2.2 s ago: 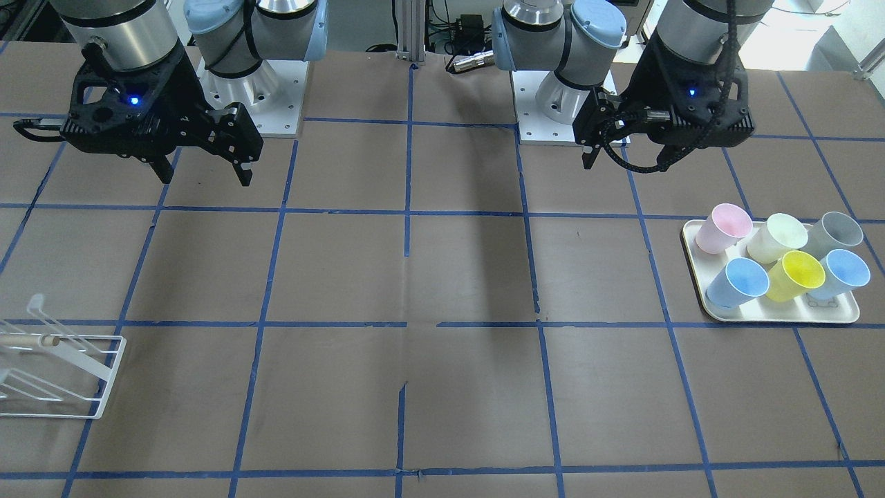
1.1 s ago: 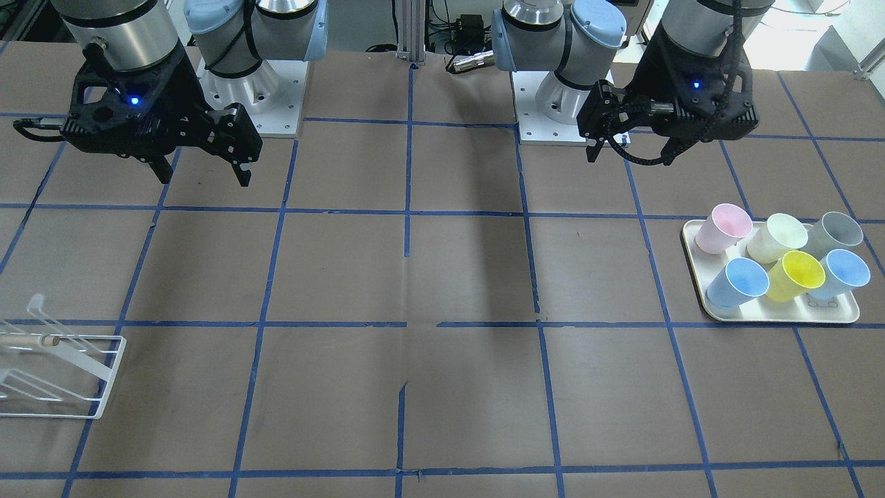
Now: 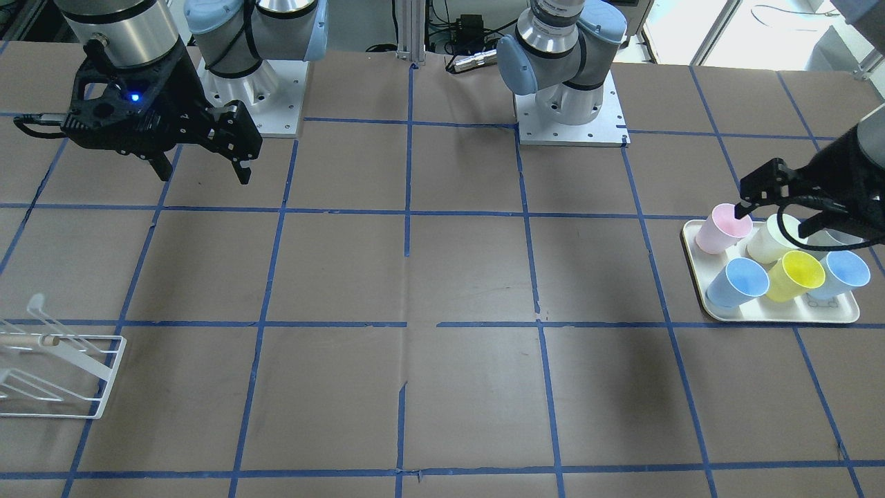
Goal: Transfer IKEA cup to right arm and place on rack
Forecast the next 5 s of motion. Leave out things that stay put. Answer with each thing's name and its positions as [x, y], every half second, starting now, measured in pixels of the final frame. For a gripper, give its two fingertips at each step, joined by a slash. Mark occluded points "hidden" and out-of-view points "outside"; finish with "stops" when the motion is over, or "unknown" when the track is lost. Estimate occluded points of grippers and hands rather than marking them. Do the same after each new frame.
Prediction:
light blue cup: [737, 282] [737, 282] [737, 282] [737, 282] [737, 282] [737, 282] [741, 280] [747, 276] [731, 266] [649, 234] [568, 202]
robot's left gripper: [795, 232]/[736, 215] [820, 283]/[769, 258] [816, 302]/[768, 276] [803, 308]/[757, 283] [791, 307]/[746, 285] [783, 305]/[742, 285] [768, 301]/[747, 291] [763, 294]/[762, 294] [768, 280]/[767, 279] [704, 256]/[703, 255] [592, 223]/[591, 221]
robot's right gripper: [244, 178]/[173, 176] [243, 177]/[172, 175] [243, 177]/[172, 175] [244, 177]/[173, 175] [243, 177]/[172, 175] [243, 177]/[172, 175] [243, 177]/[172, 175] [243, 177]/[172, 175] [242, 177]/[171, 175] [232, 179]/[162, 176] [186, 177]/[118, 175]

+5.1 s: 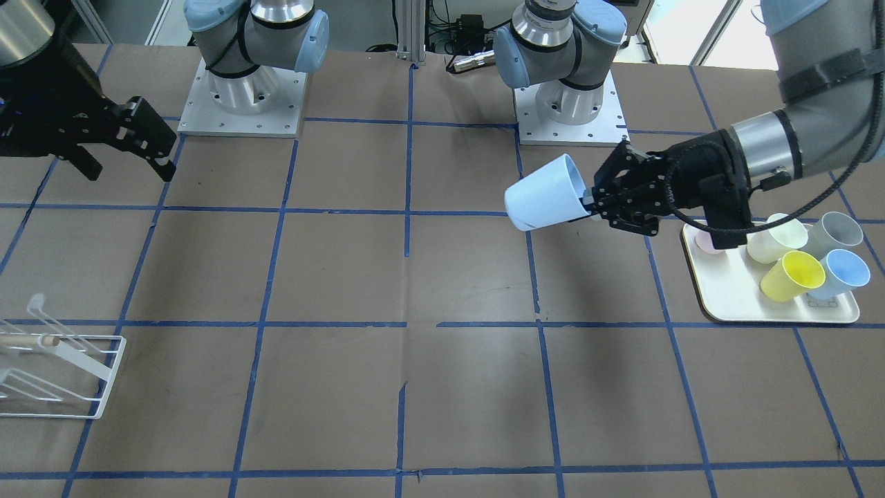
light blue cup: [548, 194] [450, 140] [352, 86] [275, 45] [270, 47] [264, 50] stops
robot's left gripper: [560, 213]/[560, 212] [455, 173]/[454, 172] [352, 117]/[352, 115] [285, 75]/[285, 73] [283, 80]/[283, 78] [277, 81]/[277, 79] stops
robot's right gripper: [169, 175]/[102, 175] [131, 159]/[80, 167] [159, 129]/[136, 142] [188, 91]/[189, 104] [183, 70]/[198, 89] [195, 46]/[213, 68] [219, 35]/[232, 60] [228, 31]/[239, 53] [230, 32]/[242, 52] [232, 37]/[244, 54] [239, 39]/[248, 53]

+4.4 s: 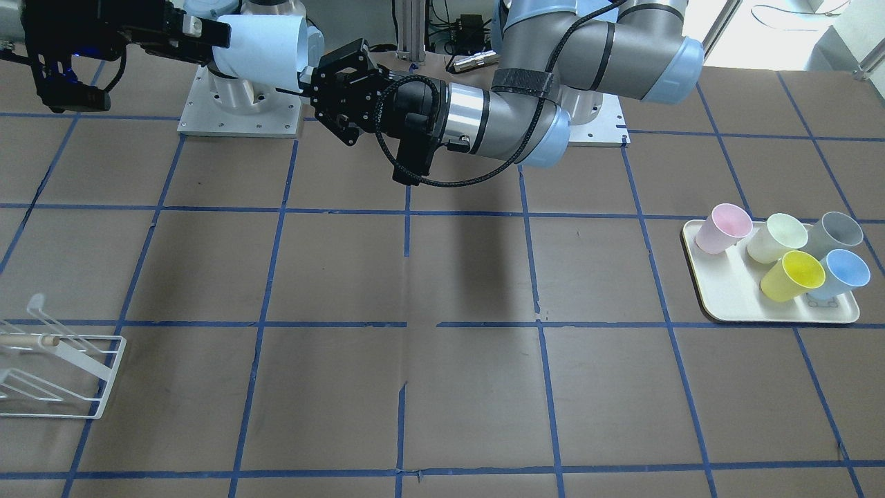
light blue cup: [260, 51] [260, 50] [259, 50] [257, 50] [242, 59] [187, 114] [130, 173] [90, 219] [51, 265] [33, 296] [45, 307]
robot's left gripper: [275, 80]/[275, 78] [275, 77]/[275, 75] [275, 82]/[275, 68] [282, 92]/[281, 54] [312, 111]/[309, 70] [374, 148]/[365, 107] [448, 196]/[427, 161] [547, 250]/[504, 220] [626, 236]/[564, 217] [637, 192]/[568, 184] [652, 185]/[583, 178]
robot's right gripper: [231, 36]/[243, 54] [237, 38]/[247, 53] [240, 39]/[248, 53] [237, 39]/[246, 53] [219, 47]/[230, 61] [189, 85]/[186, 98] [115, 167]/[87, 172] [28, 231]/outside [16, 265]/outside [30, 288]/outside [43, 302]/outside

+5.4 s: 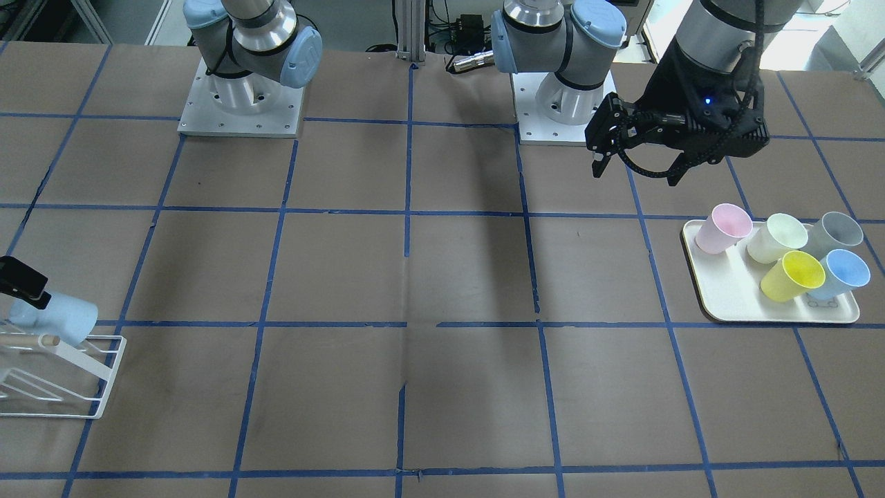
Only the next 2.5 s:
robot's left gripper: [666, 183]/[598, 175] [666, 186]/[598, 179] [668, 185]/[600, 177] [665, 182]/[597, 177] [637, 183]/[569, 177] [637, 183]/[568, 178]
robot's right gripper: [45, 302]/outside [20, 256]/outside [30, 164]/outside [100, 155]/[26, 152] [215, 158]/[144, 151] [244, 168]/[173, 163]

